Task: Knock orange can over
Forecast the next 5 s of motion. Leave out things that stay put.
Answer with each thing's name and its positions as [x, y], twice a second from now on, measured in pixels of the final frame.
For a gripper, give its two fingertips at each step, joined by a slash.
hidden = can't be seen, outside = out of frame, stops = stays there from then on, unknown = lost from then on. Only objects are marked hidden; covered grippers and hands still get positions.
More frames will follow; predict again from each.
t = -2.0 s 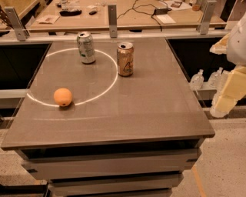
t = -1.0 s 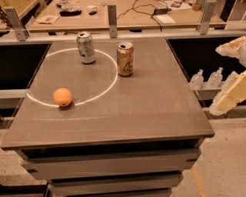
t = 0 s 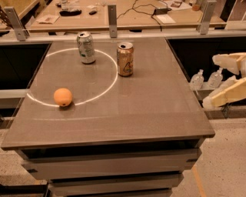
robot gripper: [205, 104]/[214, 59] [188, 99]/[199, 62] [171, 94]/[184, 63] [160, 88]/[174, 63] [147, 82]/[163, 60] [138, 76]/[155, 56] [130, 72]/[150, 54] [122, 70]/[142, 52] [120, 70]/[140, 51] [117, 69]/[138, 51] [118, 68]/[135, 52]

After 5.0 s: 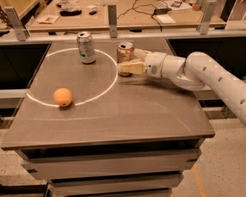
orange soda can: [125, 59] [125, 58] [124, 55] [123, 51] [124, 46] [125, 44] [127, 46] [130, 52] [136, 58] [140, 67] [142, 76]
robot gripper: [118, 68]/[135, 52] [120, 62]/[130, 53] [120, 59]/[129, 49] [120, 57]/[127, 45] [122, 55]/[126, 37] [125, 54]/[126, 33] [130, 57]/[126, 34] [137, 61]/[125, 42] [144, 66]/[128, 48] [149, 74]/[133, 58] [150, 84]/[135, 67]

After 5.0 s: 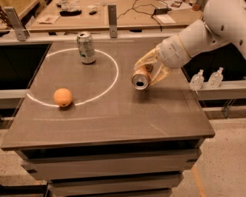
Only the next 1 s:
orange soda can: [142, 76] [141, 82] [140, 85]
robot gripper: [150, 84]/[135, 67] [148, 91]/[133, 74] [148, 93]/[132, 77]

